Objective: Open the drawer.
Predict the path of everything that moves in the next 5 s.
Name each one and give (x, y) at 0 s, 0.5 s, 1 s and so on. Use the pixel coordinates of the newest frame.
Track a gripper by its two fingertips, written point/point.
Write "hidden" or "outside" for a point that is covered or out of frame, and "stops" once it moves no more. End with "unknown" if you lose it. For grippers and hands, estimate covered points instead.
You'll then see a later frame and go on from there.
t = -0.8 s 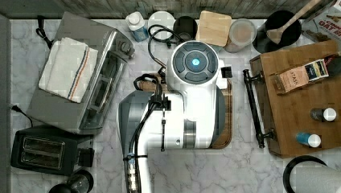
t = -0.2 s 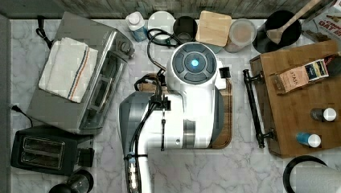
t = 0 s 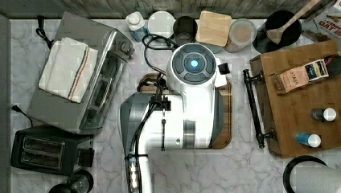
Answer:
gripper: (196, 99)/(171, 86) (208, 92)/(182, 87) (236, 87)/(210, 90) (257, 97)/(232, 102) (265, 91)/(240, 97) (265, 98)/(242, 104) (267, 103)/(244, 107) (268, 106)/(246, 110) (266, 105)/(244, 109) (266, 104)/(244, 106) (261, 106)/(239, 109)

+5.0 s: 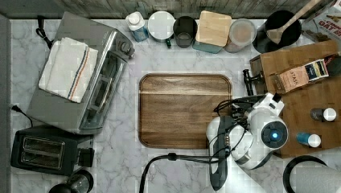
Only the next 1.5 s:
wooden drawer with black handle: (295, 100) (290, 101) (278, 104) (251, 109)
gripper: (261, 106)/(239, 109) (257, 109)/(235, 112) (243, 112)/(221, 114) (209, 118)/(188, 119)

